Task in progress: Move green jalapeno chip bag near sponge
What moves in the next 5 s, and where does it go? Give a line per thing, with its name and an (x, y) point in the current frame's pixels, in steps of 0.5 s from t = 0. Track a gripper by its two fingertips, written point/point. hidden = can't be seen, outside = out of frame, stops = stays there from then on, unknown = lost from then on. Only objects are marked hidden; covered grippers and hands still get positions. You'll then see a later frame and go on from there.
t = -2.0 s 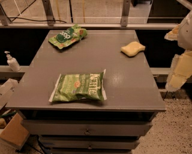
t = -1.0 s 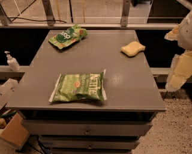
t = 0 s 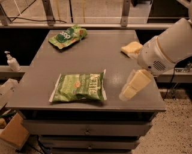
green jalapeno chip bag: (78, 87) (78, 87) (78, 87) (78, 87) (78, 87) (74, 86) (73, 86) (84, 82) (101, 75) (117, 72) (131, 69)
robot gripper: (123, 98)/(129, 55) (113, 100)/(120, 57) (109, 101)/(117, 58) (97, 105)/(113, 64) (88, 106)/(107, 69) (87, 96)/(99, 76) (90, 89)/(95, 81) (101, 82)/(105, 76) (117, 74)/(120, 70) (132, 73)/(135, 69) (146, 71)/(149, 67)

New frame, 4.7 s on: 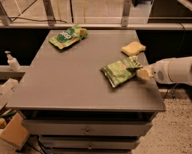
green jalapeno chip bag: (122, 71) (135, 68) (147, 66) (145, 63) (143, 60) (139, 58) (134, 58) (135, 58) (134, 60) (132, 61) (132, 61)
robot gripper: (136, 72)/(140, 68) (150, 70)/(153, 66) (163, 68)/(166, 64) (160, 65)/(163, 61) (157, 61)/(160, 58) (153, 59)/(156, 56) (148, 60)/(150, 56) (149, 61)/(151, 57) (143, 63)/(151, 57) (140, 67)/(154, 58) (147, 75)/(165, 61)

